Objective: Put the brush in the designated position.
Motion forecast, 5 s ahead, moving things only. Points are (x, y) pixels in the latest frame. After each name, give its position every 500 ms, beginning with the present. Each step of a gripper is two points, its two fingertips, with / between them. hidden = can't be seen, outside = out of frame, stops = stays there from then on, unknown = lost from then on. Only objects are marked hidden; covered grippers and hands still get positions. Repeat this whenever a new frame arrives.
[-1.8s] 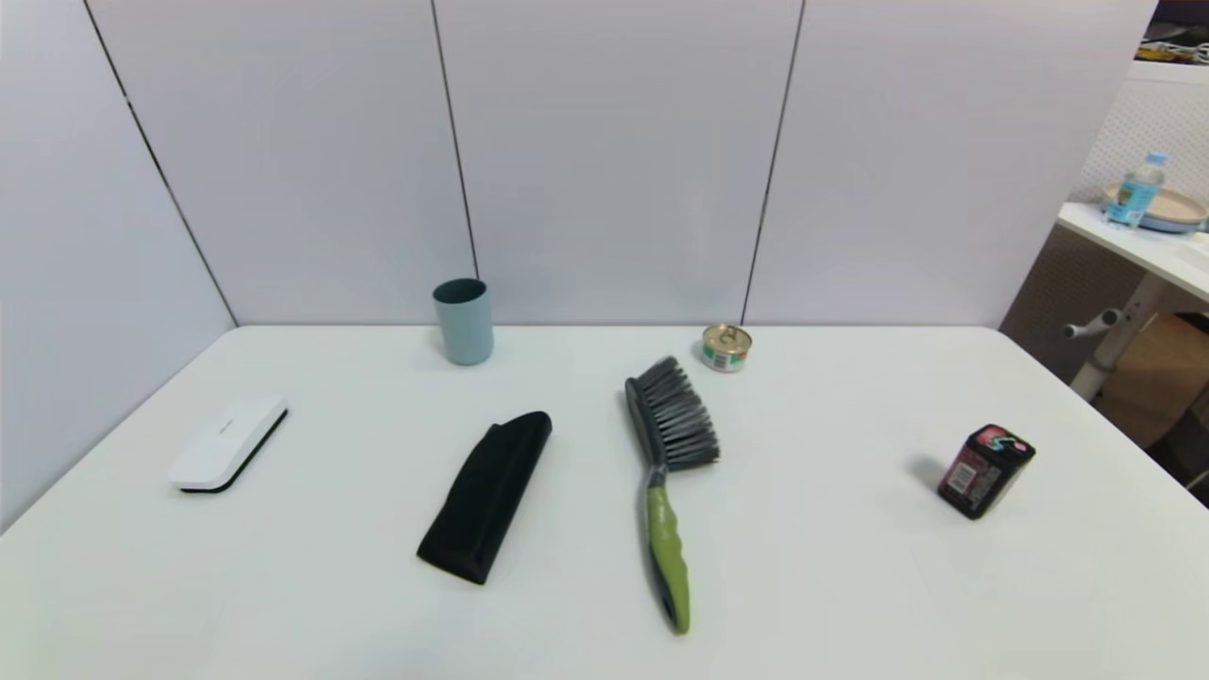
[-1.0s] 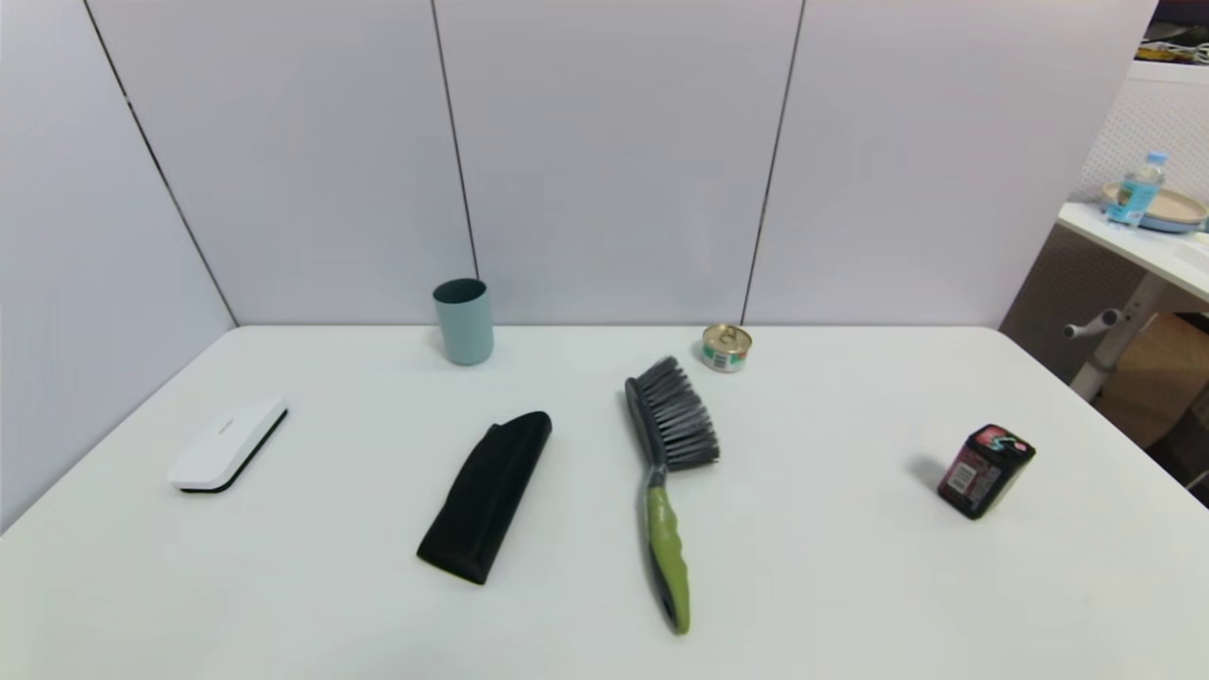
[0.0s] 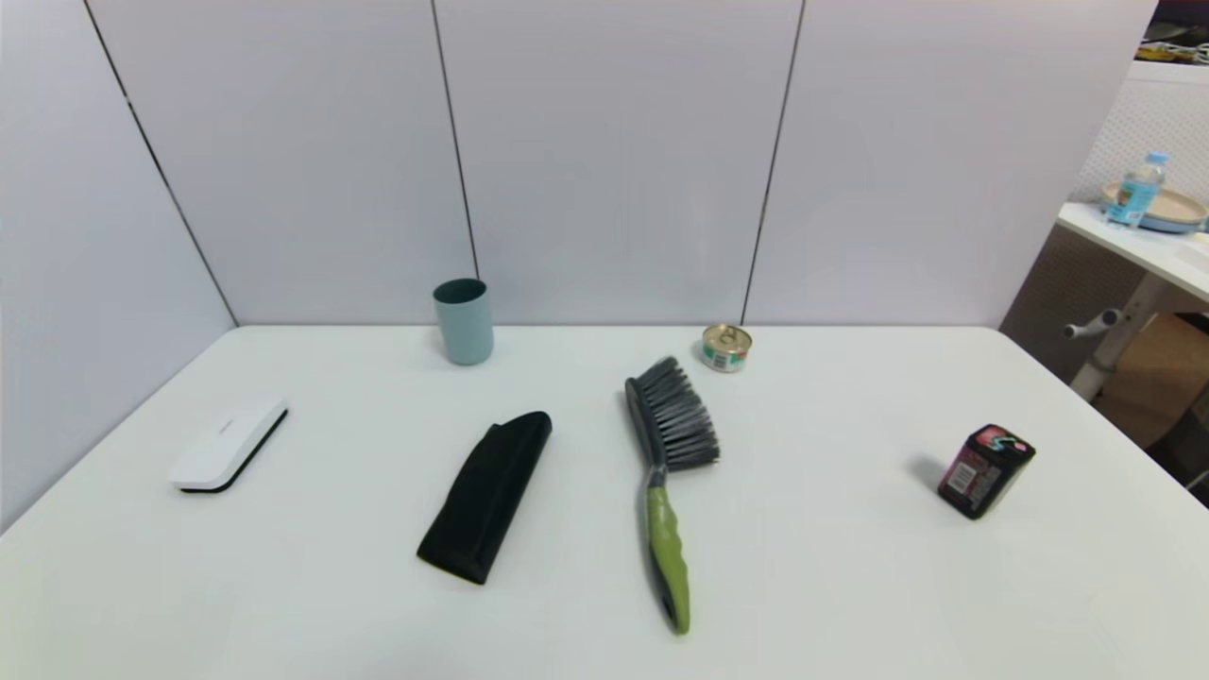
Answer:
robot's left gripper: outside outside/(98, 569) (6, 279)/(144, 293) (256, 250)/(375, 288) (508, 282)/(619, 326) (624, 284)/(732, 314) (618, 373)/(726, 406) (577, 428)/(677, 470) (593, 456)/(688, 501) (619, 454)/(711, 492) (605, 467)/(697, 484)

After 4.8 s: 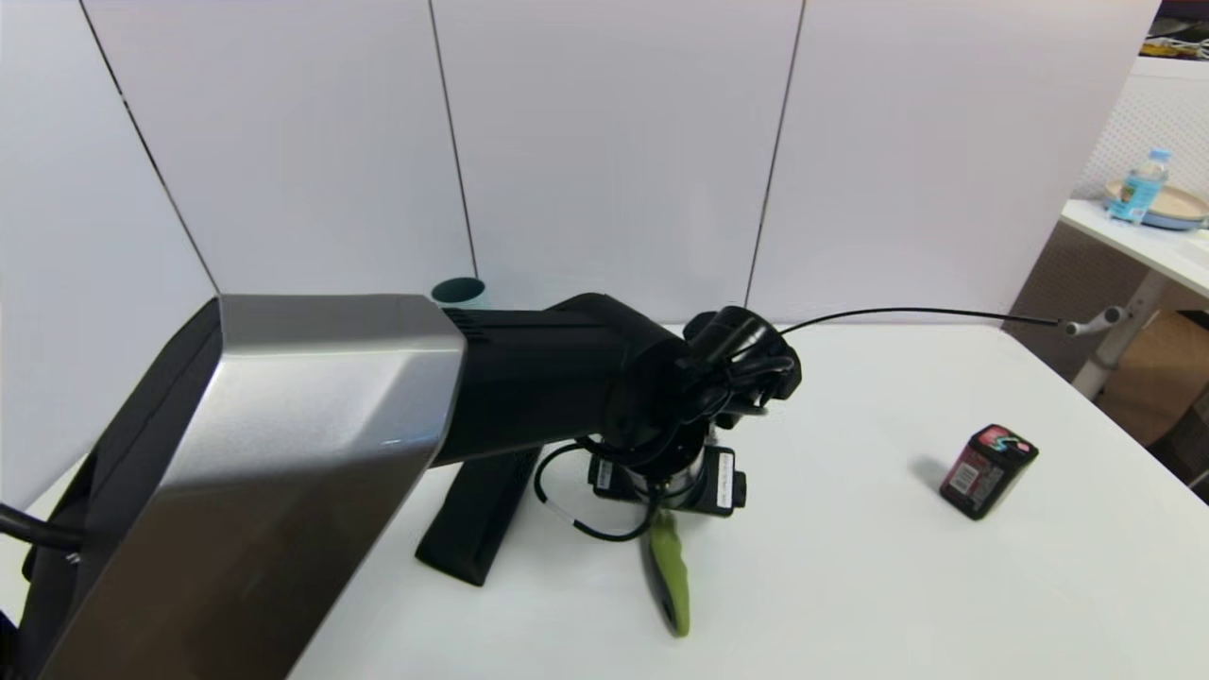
green-handled brush with grey bristles: (669, 472) (669, 472) (669, 472) (669, 472) (669, 472) (669, 472) (666, 464) (642, 424) (501, 327) (223, 239) (213, 314)
robot's left gripper: (615, 472)/(710, 492) (596, 466)/(689, 473) (597, 467)/(689, 467) (600, 471)/(692, 474) (604, 479)/(696, 483) (629, 481)/(672, 484) (639, 472)/(656, 474) (620, 427)/(638, 428) (481, 340)/(502, 341) (177, 242)/(203, 247) (197, 342)/(213, 347)

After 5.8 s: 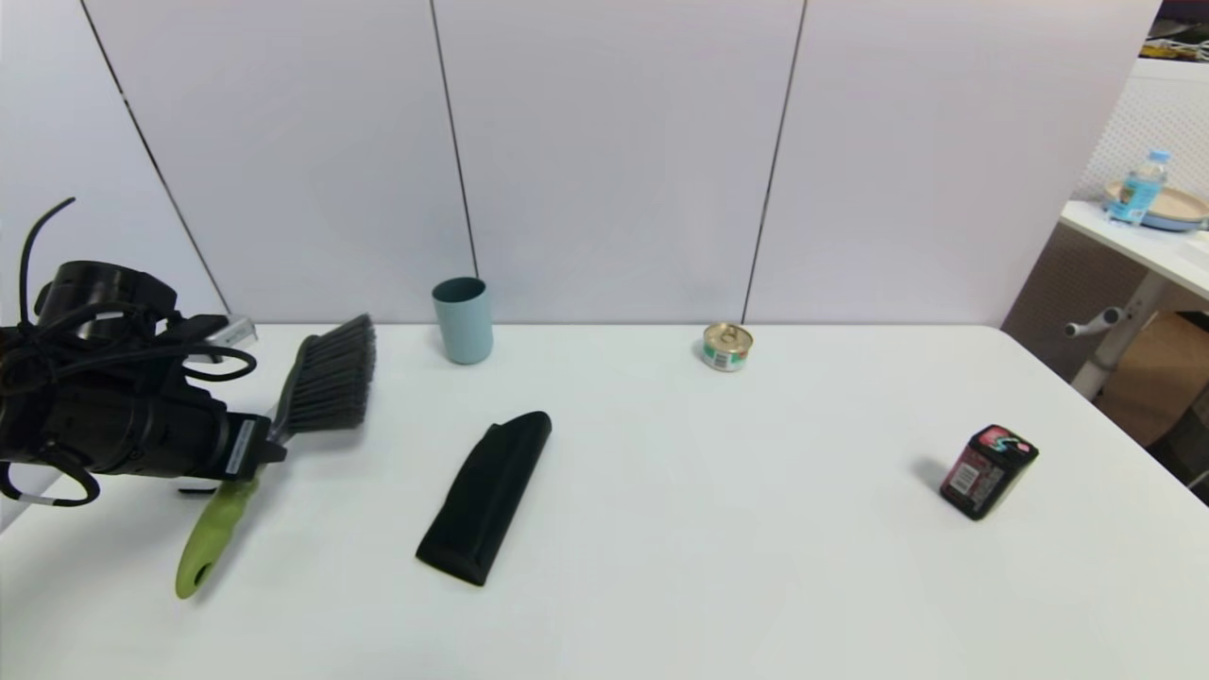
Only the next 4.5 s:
green-handled brush with grey bristles: (287, 440) (314, 442) (324, 457) (331, 461) stops
robot's left gripper: (262, 455)/(278, 457) (293, 453)/(308, 455) (302, 470)/(315, 472) (308, 478)/(322, 480) (300, 472)/(339, 479) (278, 364)/(343, 378) outside/(83, 163) outside outside outside

